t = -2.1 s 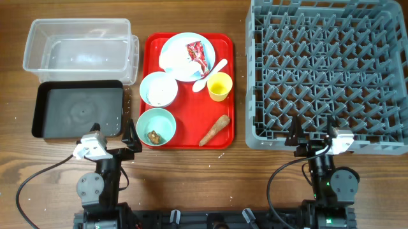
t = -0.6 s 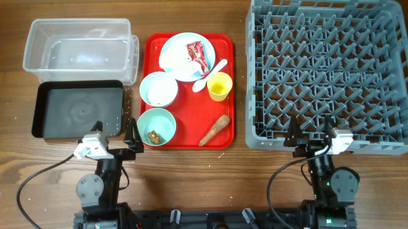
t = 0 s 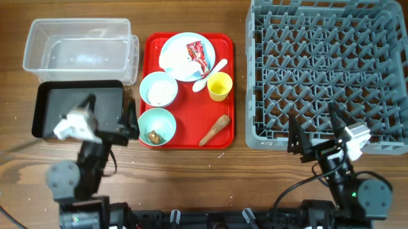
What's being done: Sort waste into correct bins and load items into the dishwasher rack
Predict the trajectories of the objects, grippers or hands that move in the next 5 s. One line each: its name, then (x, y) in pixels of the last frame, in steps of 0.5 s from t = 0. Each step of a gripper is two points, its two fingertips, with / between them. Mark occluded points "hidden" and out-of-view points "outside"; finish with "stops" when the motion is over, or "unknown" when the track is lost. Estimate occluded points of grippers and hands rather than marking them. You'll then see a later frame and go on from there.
red snack wrapper: (198, 57) (198, 57) (198, 57) (198, 57) (195, 53) hidden (83, 9) (93, 25) (106, 46) hidden (106, 46)
crumpled white napkin: (178, 61) (178, 61) (178, 61) (178, 61) (180, 62) (162, 42) (118, 33) (97, 48) (97, 64) stops
robot's left gripper: (95, 92)/(132, 97) (129, 26)/(162, 27) (174, 33)/(203, 39) (178, 52)/(204, 57) (190, 57)/(191, 57) (184, 30)/(184, 31) (95, 1)/(95, 1) (79, 31)/(108, 22) (99, 49)/(130, 39) (153, 78)/(178, 76) (169, 88)/(187, 91)
robot's right gripper: (291, 114)/(328, 103) (291, 94)/(324, 92) (280, 92)/(309, 96) (279, 92)/(308, 97) (279, 91)/(308, 96) (279, 91)/(308, 96) (280, 89)/(308, 94) stops

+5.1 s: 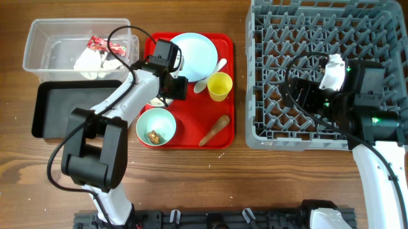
light blue bowl: (159, 89) (158, 88) (149, 87) (125, 89) (92, 97) (84, 90) (84, 85) (127, 82) (158, 85) (161, 88) (161, 89)
white rice: (160, 94) (159, 94) (157, 93) hidden (85, 111) (82, 115) (82, 114) stops
robot's left gripper: (170, 91)/(185, 93) (175, 96)/(178, 96) (174, 86)/(174, 86) (122, 82)/(122, 82) (92, 83)/(92, 83) (76, 79)/(76, 79) (75, 78)/(75, 78) (144, 70)/(144, 70) (176, 88)/(176, 88) (170, 89)/(179, 90) (162, 115)/(171, 114)

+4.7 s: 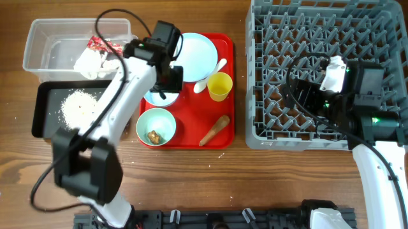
mint green bowl: (156, 127) (156, 127) (155, 127) (138, 117) (110, 97) (105, 90) (135, 109) (158, 127) stops
brown food scrap: (154, 137) (150, 134) (149, 134) (134, 124) (103, 106) (90, 105) (91, 109) (91, 109) (91, 109) (91, 109) hidden
yellow cup: (219, 87) (219, 87) (219, 87) (219, 87) (219, 87) (219, 87) (219, 87) (219, 87) (219, 87) (219, 87) (205, 70)
robot's left gripper: (164, 88)/(175, 88) (168, 124)/(177, 123) (169, 123)/(179, 123) (169, 117)/(169, 117) (109, 77)/(109, 77) (88, 78)/(88, 78) (158, 103)/(158, 103) (178, 128)/(179, 128) (181, 96)/(202, 98) (203, 83)/(217, 85) (194, 76)/(194, 76)
robot's right gripper: (281, 88)/(310, 95) (282, 88)/(310, 94) (282, 88)/(310, 94) (281, 88)/(309, 95) (281, 88)/(309, 95) (281, 87)/(309, 95) (281, 88)/(309, 96) (281, 88)/(309, 96) (281, 88)/(309, 96) (281, 89)/(309, 97) (275, 77)/(301, 83)

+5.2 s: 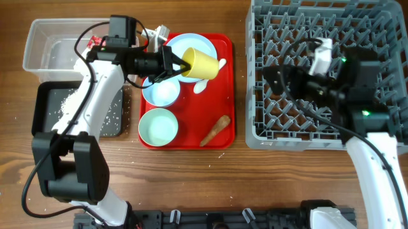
yellow cup: (200, 64) (203, 61) (207, 65) (213, 69) (212, 66) (235, 59) (276, 93) (295, 122) (291, 127) stops
robot's left gripper: (191, 68)/(191, 67) (198, 67)/(198, 67) (200, 68)/(200, 68) (211, 74)/(211, 74) (205, 70)/(205, 70) (203, 72)/(203, 66) (171, 78)/(181, 74) (162, 82)/(175, 80) (164, 81)/(178, 80) (181, 86)/(197, 87) (174, 87)/(190, 86)
robot's right gripper: (260, 70)/(283, 70) (222, 67)/(230, 54) (218, 76)/(222, 59) (209, 73)/(213, 60) (214, 74)/(218, 64) (234, 63)/(239, 57) (277, 91)/(296, 98) (289, 118)/(311, 125) (280, 99)/(312, 110) (271, 82)/(301, 91) (267, 78)/(296, 86)

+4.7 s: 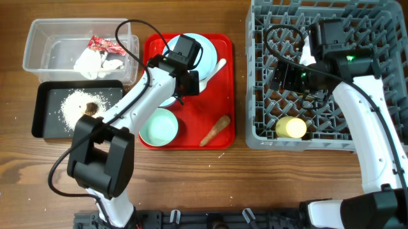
mint green bowl: (158, 127) (158, 127) (158, 127) (158, 127) (158, 127) (158, 127) (158, 127) (158, 127) (158, 127) (161, 126) (231, 72)
carrot: (215, 130) (215, 130) (215, 130) (215, 130) hidden hidden hidden (102, 96) stops
robot's left gripper: (178, 88)/(194, 88) (178, 72)/(194, 72) (201, 116)/(216, 128) (210, 126)/(220, 139) (204, 90)/(205, 91) (93, 100)/(94, 99) (93, 108)/(100, 101) (70, 84)/(99, 64) stops
robot's right gripper: (270, 82)/(301, 90) (265, 76)/(295, 85) (265, 76)/(294, 85) (265, 77)/(294, 85) (265, 77)/(294, 85) (265, 77)/(294, 85) (260, 69)/(287, 77) (172, 90)/(199, 88) (171, 119)/(180, 119) (175, 127)/(175, 127) (246, 81)/(247, 81)

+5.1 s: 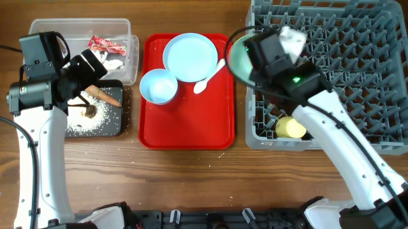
mint green bowl: (249, 59) (289, 26) hidden (293, 8) (300, 8) (304, 9) (288, 11) (272, 24) (267, 34) stops
robot's right gripper: (275, 66)/(275, 66) (321, 29)/(322, 29) (319, 12)/(320, 12) (300, 12)/(300, 12) (315, 16)/(315, 16) (308, 10)/(309, 10) (297, 13)/(297, 13) (265, 22)/(285, 15) (229, 23)/(257, 12) (159, 73)/(186, 71) (160, 76)/(178, 77)

